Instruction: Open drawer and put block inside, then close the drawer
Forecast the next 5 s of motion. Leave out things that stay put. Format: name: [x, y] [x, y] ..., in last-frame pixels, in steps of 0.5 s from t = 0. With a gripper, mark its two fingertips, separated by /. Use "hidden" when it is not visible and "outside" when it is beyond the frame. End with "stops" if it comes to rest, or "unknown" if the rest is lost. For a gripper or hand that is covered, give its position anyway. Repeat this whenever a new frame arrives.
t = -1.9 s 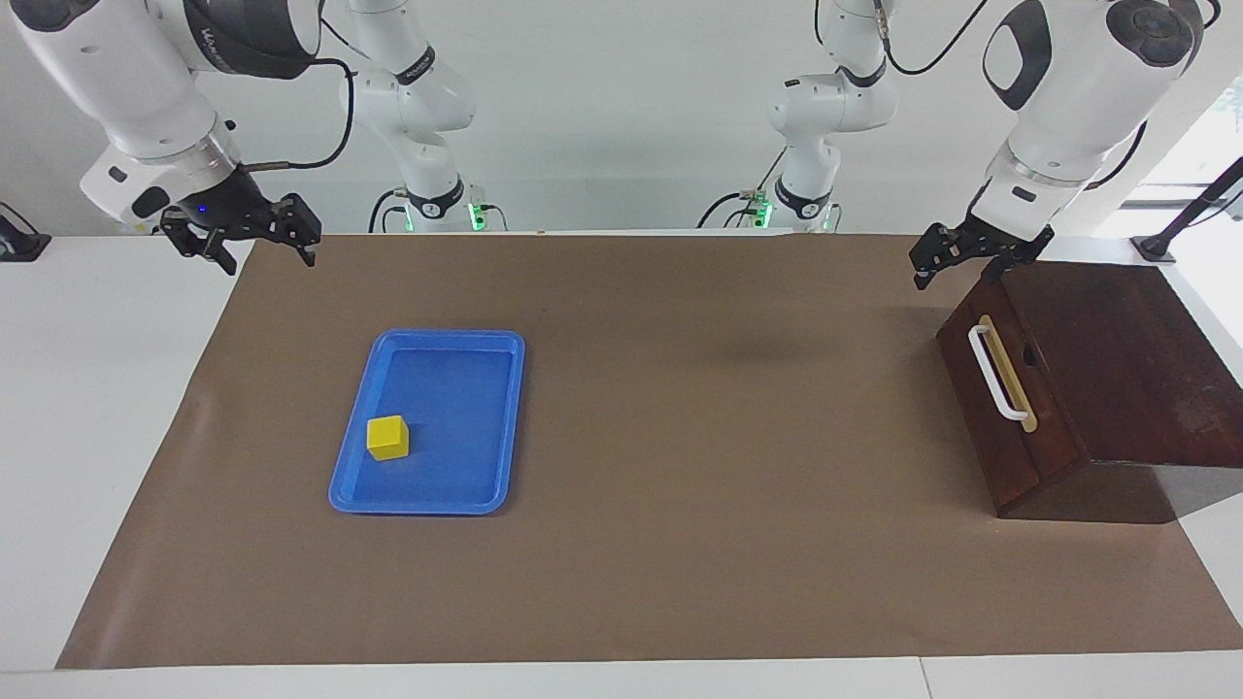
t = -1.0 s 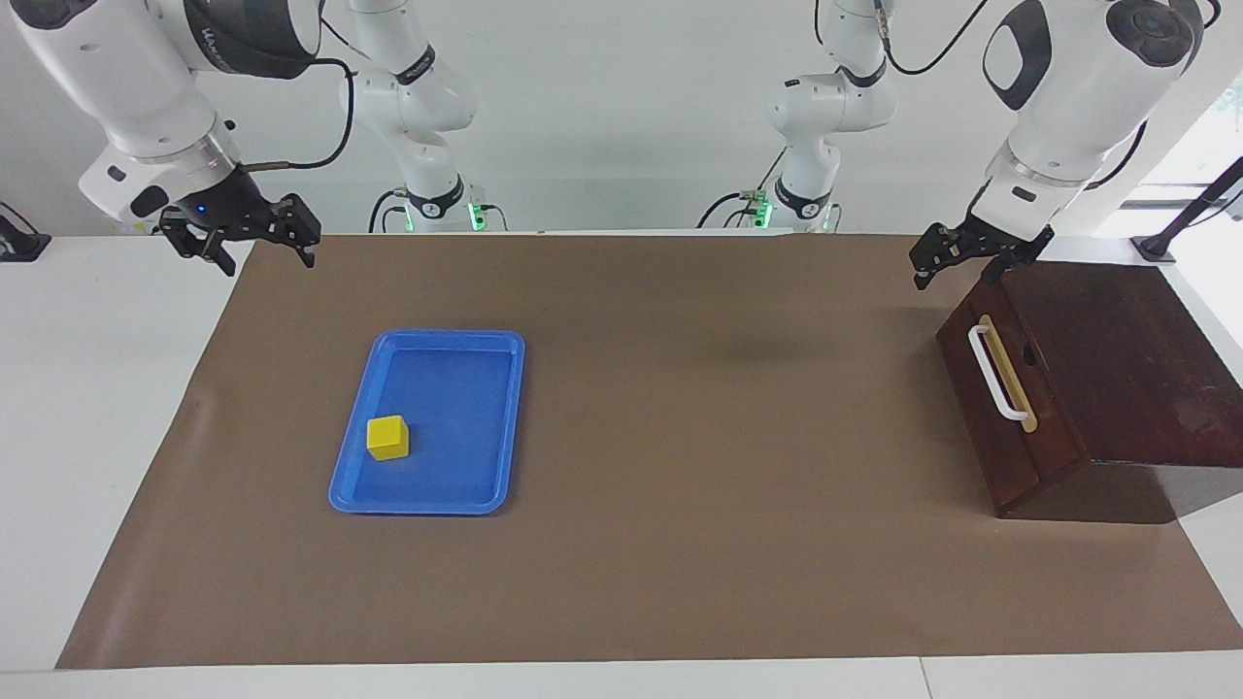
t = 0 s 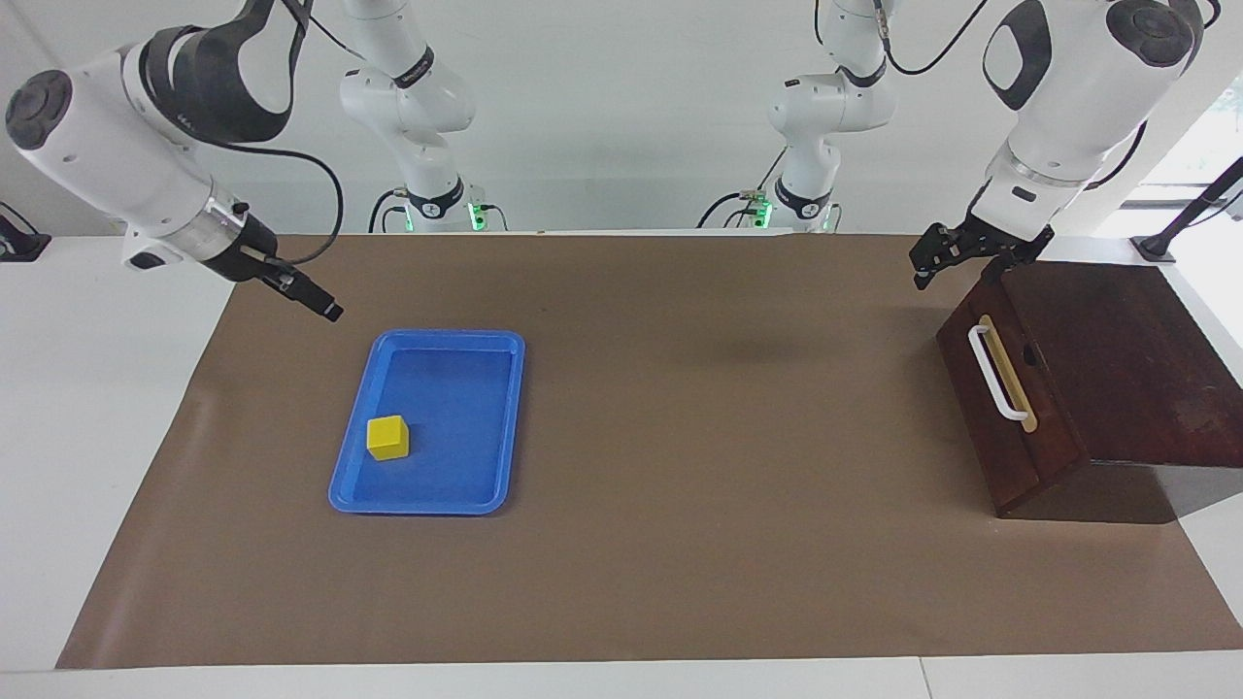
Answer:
yellow block: [388, 437] [388, 437] [388, 437] [388, 437] [388, 437] [388, 437] [388, 437] [388, 437] [404, 415] [422, 392] [438, 363]
robot's left gripper: [923, 284]/[985, 279] [923, 284]/[985, 279] [922, 284]/[985, 279] [910, 296]/[977, 291] [931, 353]/[1000, 342] [929, 378]/[994, 369] [936, 385]/[1000, 377] [953, 393]/[1018, 384] [953, 398]/[1018, 389] [948, 404]/[1012, 395] [937, 406]/[1001, 398]
robot's right gripper: [297, 291]/[336, 317] [337, 345]/[343, 386] [368, 379]/[365, 425] [371, 394]/[368, 440] [372, 403]/[371, 450] [375, 413]/[376, 459] [376, 416]/[377, 460] [380, 425]/[381, 453] [381, 428]/[380, 457] [416, 392]/[417, 423] [428, 348]/[430, 380]

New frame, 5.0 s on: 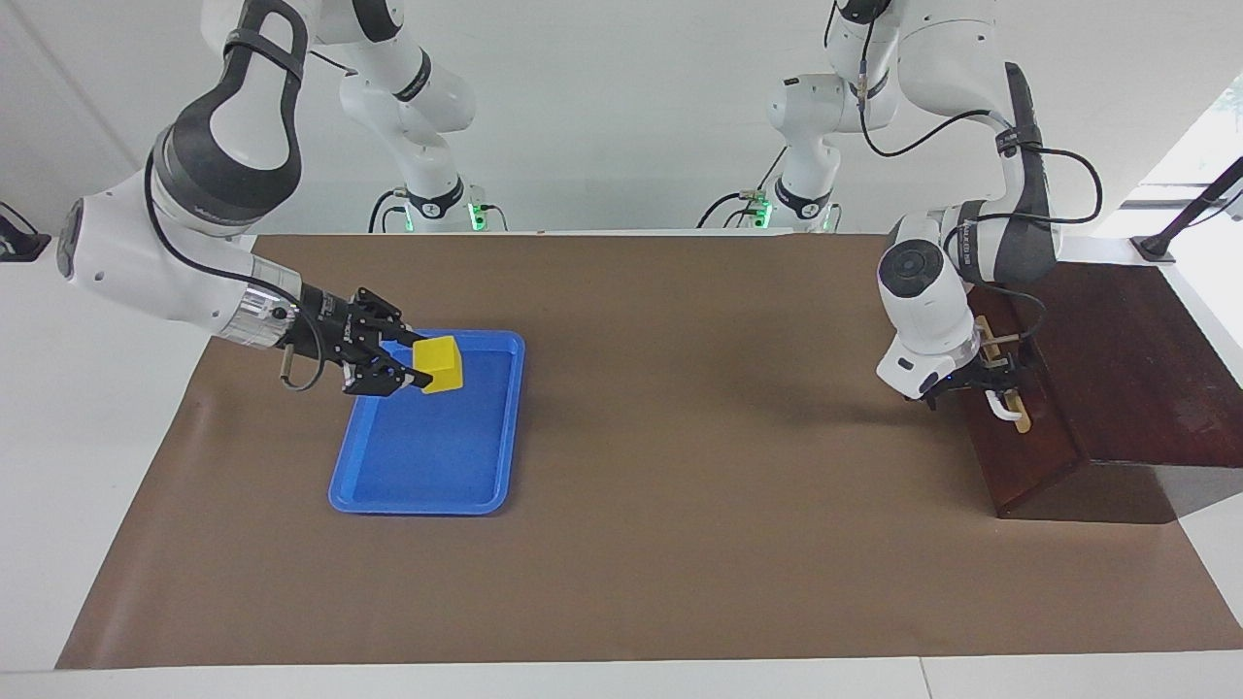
yellow block: [437, 363] [462, 354] [468, 352] [468, 351] [468, 351] [468, 351] [469, 351] [475, 350] [503, 347] [552, 345] [601, 343]
wooden drawer with white handle: [1055, 379] [1037, 379] [1009, 377] [993, 375] stops
robot's left gripper: [937, 406]/[1001, 398] [916, 406]/[979, 399] [883, 403]/[945, 398] [863, 400]/[924, 397] [859, 399]/[920, 396] [866, 387]/[929, 384] [868, 358]/[936, 352] [825, 345]/[881, 320] [769, 348]/[795, 305] [728, 358]/[739, 310] [709, 373]/[709, 321]
robot's right gripper: [427, 349]/[429, 381] [453, 338]/[454, 371] [458, 337]/[460, 370] [458, 337]/[460, 370] [458, 337]/[460, 370] [458, 337]/[460, 370] [458, 337]/[460, 370] [464, 335]/[466, 368] [494, 331]/[497, 365] [561, 331]/[563, 365] [604, 325]/[609, 358]

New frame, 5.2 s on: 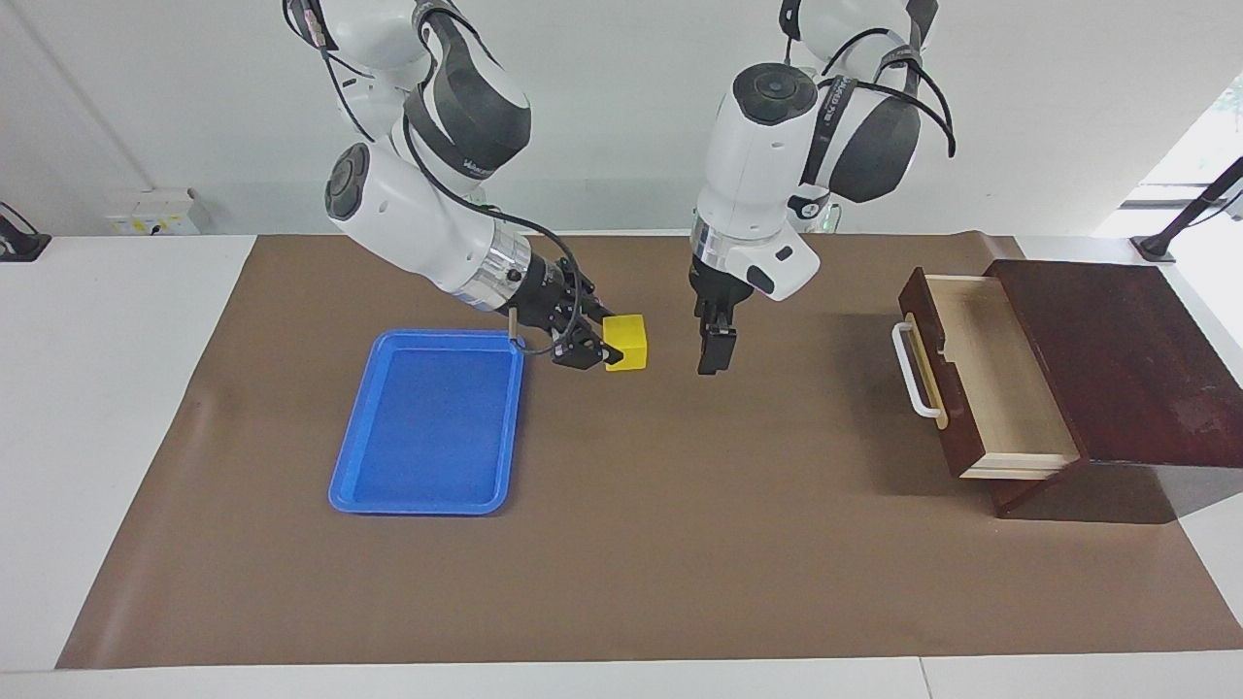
yellow block: [625, 342] [633, 340] [640, 337] [643, 336] [643, 336] [643, 336] [643, 336] [641, 340] [643, 342] [661, 346] [728, 358]
robot's left gripper: [708, 371]/[703, 319] [714, 371]/[699, 319] [693, 366]/[678, 314] [670, 363]/[657, 312] [669, 374]/[656, 323] [667, 378]/[654, 329] [662, 376]/[651, 333] [657, 371]/[650, 339] [657, 371]/[650, 340] [665, 374]/[658, 343] [742, 390]/[736, 356]
robot's right gripper: [613, 325]/[617, 357] [623, 323]/[627, 355] [627, 321]/[632, 353] [631, 319]/[635, 351] [631, 319]/[635, 351] [631, 319]/[635, 351] [631, 319]/[635, 351] [630, 322]/[634, 355] [630, 320]/[634, 356] [620, 310]/[623, 367] [518, 341]/[518, 397]

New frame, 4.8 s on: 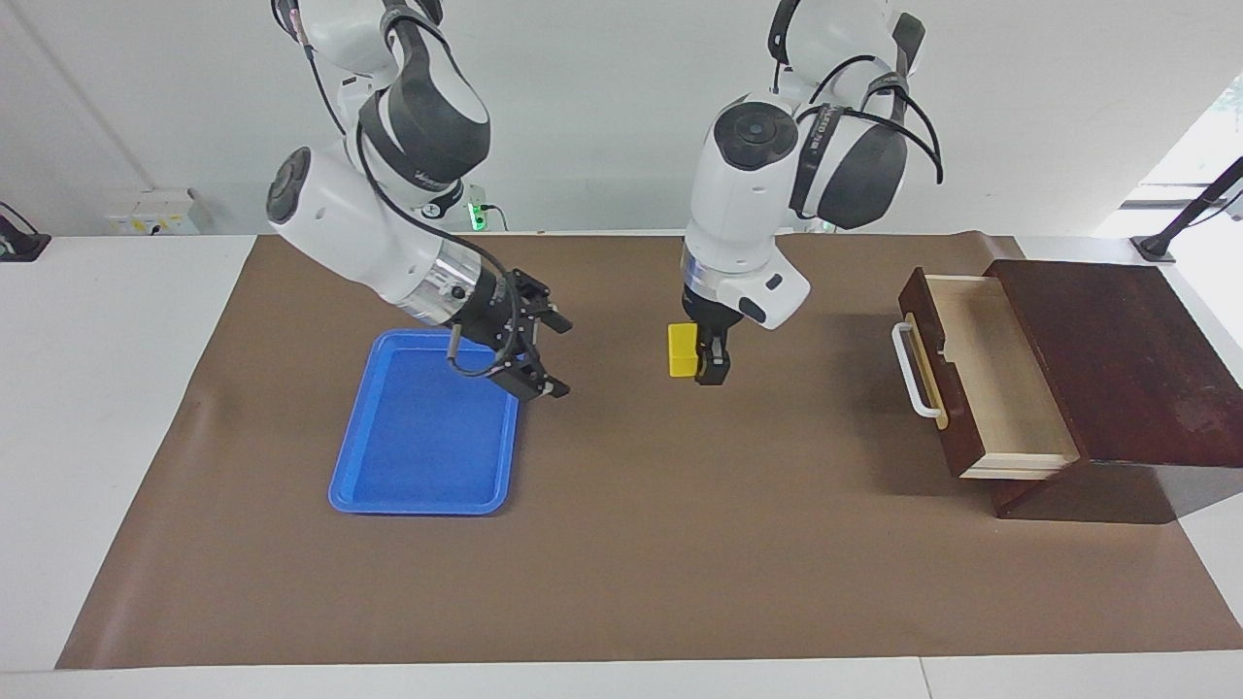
yellow block: [688, 349] [814, 374] [917, 365] [989, 363] [1002, 364] [984, 360] [974, 356] stops
robot's left gripper: [703, 380]/[698, 347] [836, 407]/[828, 371] [942, 396]/[938, 362] [1011, 395]/[1006, 364] [1018, 393]/[1007, 363] [997, 389]/[986, 359] [986, 383]/[975, 353] [975, 380]/[964, 351] [975, 382]/[961, 345] [998, 373]/[978, 324] [958, 359]/[937, 308]
robot's right gripper: [568, 331]/[566, 389] [439, 338]/[456, 384] [359, 322]/[408, 344] [262, 287]/[332, 288] [228, 211]/[304, 205] [244, 233]/[316, 228] [239, 258]/[310, 254] [230, 248]/[303, 243] stops

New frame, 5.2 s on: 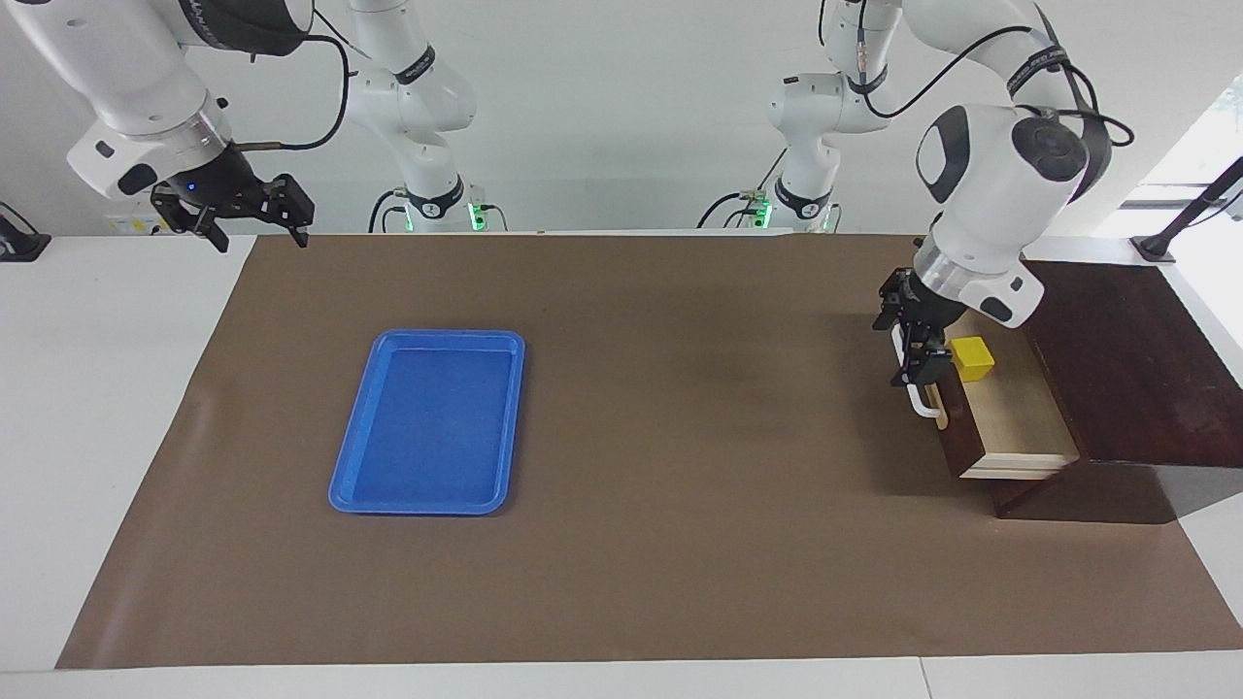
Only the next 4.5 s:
wooden drawer with white handle: [985, 375] [986, 375] [996, 375] [1036, 377] [1059, 379] stops
robot's left gripper: [902, 381]/[884, 330] [910, 401]/[892, 351] [953, 398]/[933, 349] [1002, 392]/[981, 345] [1029, 385]/[1006, 339] [1015, 382]/[994, 335] [986, 335]/[998, 294] [963, 316]/[1008, 292] [937, 310]/[988, 290] [925, 285]/[986, 278]

